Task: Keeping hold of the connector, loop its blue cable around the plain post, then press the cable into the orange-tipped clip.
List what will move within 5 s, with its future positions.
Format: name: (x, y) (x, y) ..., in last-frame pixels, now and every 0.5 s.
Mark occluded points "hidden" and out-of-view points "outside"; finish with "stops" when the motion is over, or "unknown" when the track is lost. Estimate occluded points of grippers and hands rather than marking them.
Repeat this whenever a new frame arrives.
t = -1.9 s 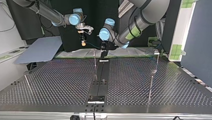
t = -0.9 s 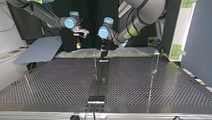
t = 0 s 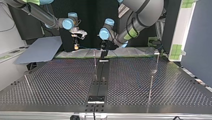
robot's left gripper: (102, 51) (102, 52) (102, 51) (102, 51) (103, 53) (104, 55) (105, 56) (105, 57) (105, 59) (104, 58) (103, 54)
robot's right gripper: (77, 47) (76, 47) (77, 46) (78, 45) (77, 46) (76, 48) (76, 49) (75, 50) (75, 53) stops

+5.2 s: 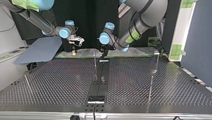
robot's left gripper: (101, 54) (98, 47) (97, 41) (96, 43) (96, 45) (96, 45) (97, 45) (99, 44) (100, 44) (100, 41) (101, 39)
robot's right gripper: (75, 53) (75, 53) (75, 53) (75, 53) (75, 53) (75, 53) (75, 53) (75, 53) (75, 52) (76, 47) (79, 43)

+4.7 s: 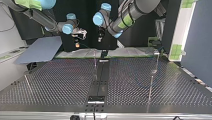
robot's left gripper: (100, 40) (102, 38) (101, 37) (102, 38) (103, 39) (98, 47) (103, 54) (105, 55) (108, 60) (111, 54) (111, 49)
robot's right gripper: (78, 45) (79, 43) (77, 43) (79, 40) (80, 40) (83, 40) stops

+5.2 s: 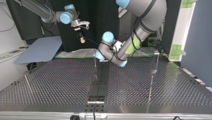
blue cable with connector: (132, 64) (132, 64) (132, 64) (132, 63) (131, 62) (131, 62) (131, 62) (131, 63) (130, 63) (129, 62) (127, 62)
robot's left gripper: (110, 47) (108, 51) (109, 51) (110, 47) (111, 45) (111, 45) (111, 46) (109, 47) (106, 42) (105, 40) (103, 47)
robot's right gripper: (83, 40) (83, 40) (83, 40) (83, 40) (82, 41) (82, 41) (81, 41) (76, 44) (73, 46) (71, 46) (70, 47)

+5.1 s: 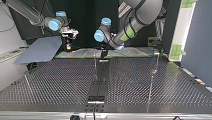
blue cable with connector: (127, 62) (127, 62) (126, 62) (126, 62) (125, 63) (125, 63) stops
robot's left gripper: (103, 49) (102, 53) (102, 56) (101, 56) (101, 57) (102, 57) (102, 60) (102, 62) (102, 63) (103, 60) (101, 55)
robot's right gripper: (70, 47) (69, 47) (68, 47) (68, 48) (67, 50) (67, 51) (64, 55) stops

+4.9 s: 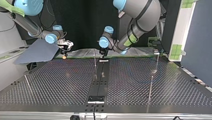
robot's left gripper: (101, 56) (99, 53) (100, 46) (98, 50) (98, 50) (98, 49) (99, 48) (101, 49) (103, 48) (104, 45) (107, 40)
robot's right gripper: (65, 56) (65, 56) (65, 56) (65, 56) (65, 56) (66, 56) (63, 57) (60, 60) (60, 60) (57, 62) (58, 63)

